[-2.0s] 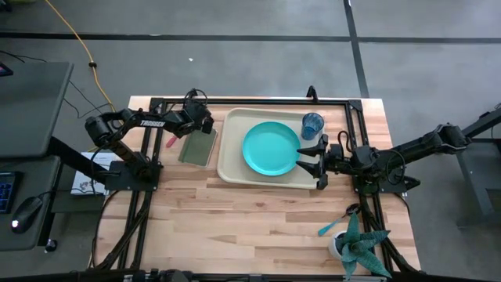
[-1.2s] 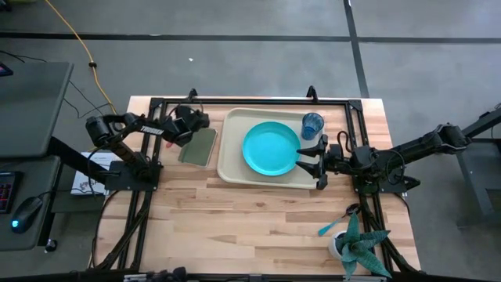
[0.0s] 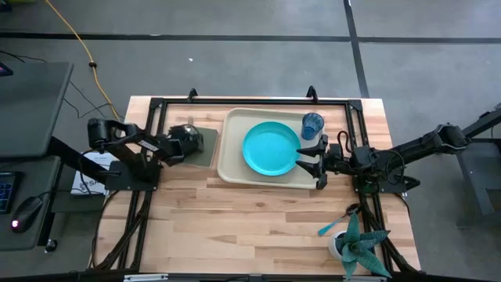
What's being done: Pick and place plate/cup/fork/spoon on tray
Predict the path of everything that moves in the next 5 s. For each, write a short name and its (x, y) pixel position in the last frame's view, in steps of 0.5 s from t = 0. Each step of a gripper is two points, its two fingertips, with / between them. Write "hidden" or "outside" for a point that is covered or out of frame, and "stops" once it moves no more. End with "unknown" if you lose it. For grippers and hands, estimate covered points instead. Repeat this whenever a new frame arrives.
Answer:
pink-handled fork: (187, 138) (194, 143) (194, 143) (194, 143) (193, 143) (193, 143) (192, 143) (191, 139) (201, 138) (223, 150) (241, 164)
green notebook: (200, 147) (210, 152) stops
robot's left gripper: (184, 133)/(184, 133) (192, 138)/(192, 138) (202, 128)/(203, 128) (193, 134)/(198, 137) (188, 139)/(195, 141) (187, 139)/(193, 141) (189, 140)/(193, 142) (191, 135)/(191, 135) (202, 131)/(202, 131) (224, 144)/(224, 144) (242, 164)/(242, 164)
robot's right gripper: (296, 161)/(296, 151) (296, 161)/(296, 151) (296, 161)/(296, 151) (296, 161)/(296, 151) (296, 161)/(296, 151) (296, 161)/(296, 151) (296, 161)/(296, 151) (296, 161)/(296, 151) (296, 161)/(297, 151) (296, 161)/(296, 151) (278, 162)/(279, 153)

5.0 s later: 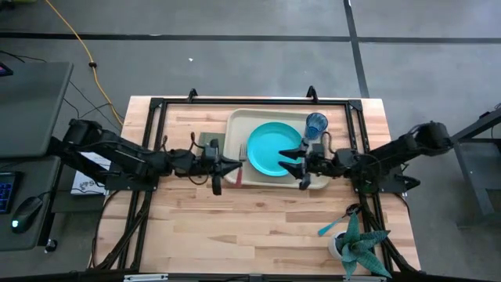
pink-handled fork: (241, 164) (240, 164) (241, 167) (241, 167) (246, 168) (246, 170) (240, 170) (239, 169) (237, 162) (235, 156) (233, 149)
robot's left gripper: (242, 164)/(242, 164) (241, 164)/(241, 164) (241, 168)/(241, 168) (241, 169)/(241, 169) (236, 164)/(237, 166) (235, 169)/(234, 179) (246, 173)/(245, 186) (245, 176)/(245, 177) (239, 165)/(239, 165) (222, 141)/(222, 141) (225, 143)/(225, 143)
robot's right gripper: (278, 162)/(279, 153) (249, 166)/(250, 156) (237, 165)/(240, 156) (238, 160)/(240, 156) (245, 159)/(245, 159) (241, 167)/(241, 167) (239, 170)/(239, 170) (239, 169)/(239, 169) (243, 165)/(245, 159) (249, 149)/(257, 141) (244, 160)/(250, 151)

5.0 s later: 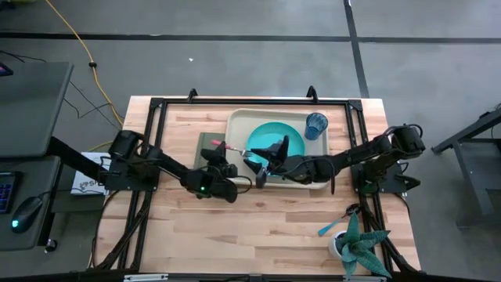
pink-handled fork: (233, 149) (233, 151) (236, 155) (237, 155) (237, 156) (243, 152) (253, 158) (251, 203) (241, 250) (240, 250) (240, 245)
robot's left gripper: (225, 143)/(225, 143) (225, 145)/(225, 145) (231, 150)/(231, 150) (233, 151)/(233, 151) (233, 151)/(233, 151) (235, 151)/(235, 153) (235, 159)/(237, 167) (226, 201)/(220, 211) (220, 232)/(209, 239) (229, 237)/(223, 243) (231, 242)/(226, 247)
robot's right gripper: (244, 160)/(250, 151) (250, 169)/(253, 155) (262, 172)/(259, 161) (256, 169)/(255, 163) (255, 166)/(255, 165) (256, 165)/(256, 165) (272, 158)/(272, 158) (272, 214)/(272, 214) (271, 251)/(271, 251) (269, 244)/(269, 244) (265, 239)/(265, 239)

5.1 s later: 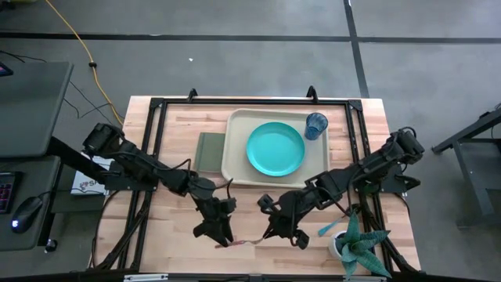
pink-handled fork: (239, 243) (237, 240) (237, 240) (232, 208) (226, 165) (230, 145) (235, 146) (236, 146) (249, 140) (248, 176) (240, 170)
robot's left gripper: (231, 243)/(227, 248) (231, 245)/(227, 250) (228, 247)/(227, 248) (226, 230)/(226, 231) (223, 152)/(223, 153) (229, 146)/(230, 146) (235, 149)/(235, 150) (237, 150)/(238, 150) (232, 149)/(237, 155) (236, 173)/(236, 182) (236, 174)/(235, 182)
robot's right gripper: (264, 237)/(264, 237) (263, 236)/(263, 236) (262, 236)/(262, 236) (260, 216)/(257, 206) (257, 180)/(260, 168) (245, 150)/(250, 139) (241, 140)/(248, 130) (242, 135)/(244, 131) (254, 127)/(254, 126) (247, 160)/(247, 160) (243, 152)/(243, 152)

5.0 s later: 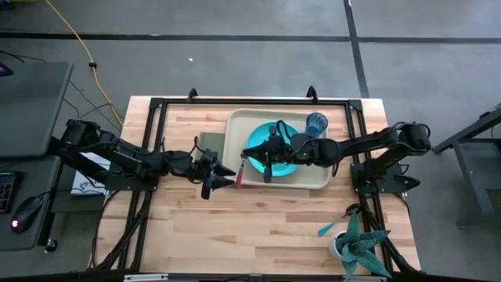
pink-handled fork: (240, 170) (241, 173) (240, 172) (238, 166) (237, 160) (239, 152) (240, 144) stops
robot's left gripper: (236, 174)/(235, 182) (243, 181)/(242, 188) (242, 183)/(242, 184) (243, 180)/(243, 180) (232, 161)/(232, 161) (238, 157)/(238, 157) (242, 153)/(242, 153) (238, 152)/(239, 152) (237, 151)/(238, 151) (236, 145)/(238, 146) (231, 143)/(231, 143)
robot's right gripper: (243, 152)/(243, 152) (241, 156)/(241, 156) (241, 156)/(241, 156) (241, 157)/(242, 150) (252, 153)/(255, 140) (254, 155)/(257, 143) stops

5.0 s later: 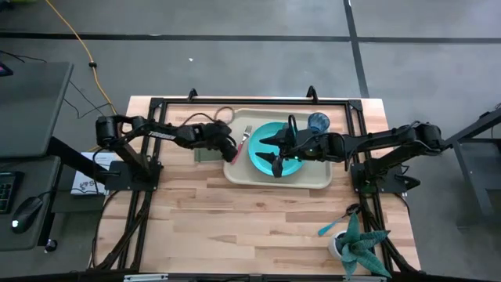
robot's left gripper: (231, 143)/(231, 143) (232, 146)/(232, 146) (233, 152)/(233, 152) (234, 156)/(234, 156) (235, 162)/(235, 162) (239, 167)/(239, 167) (238, 169)/(238, 169) (237, 173)/(237, 173) (227, 189)/(227, 189) stops
robot's right gripper: (255, 153)/(259, 142) (255, 153)/(259, 142) (255, 153)/(259, 142) (255, 153)/(259, 142) (255, 153)/(259, 142) (255, 153)/(259, 142) (255, 153)/(259, 142) (276, 168)/(279, 157) (306, 216)/(311, 207) (334, 226)/(342, 216) (334, 230)/(342, 221)

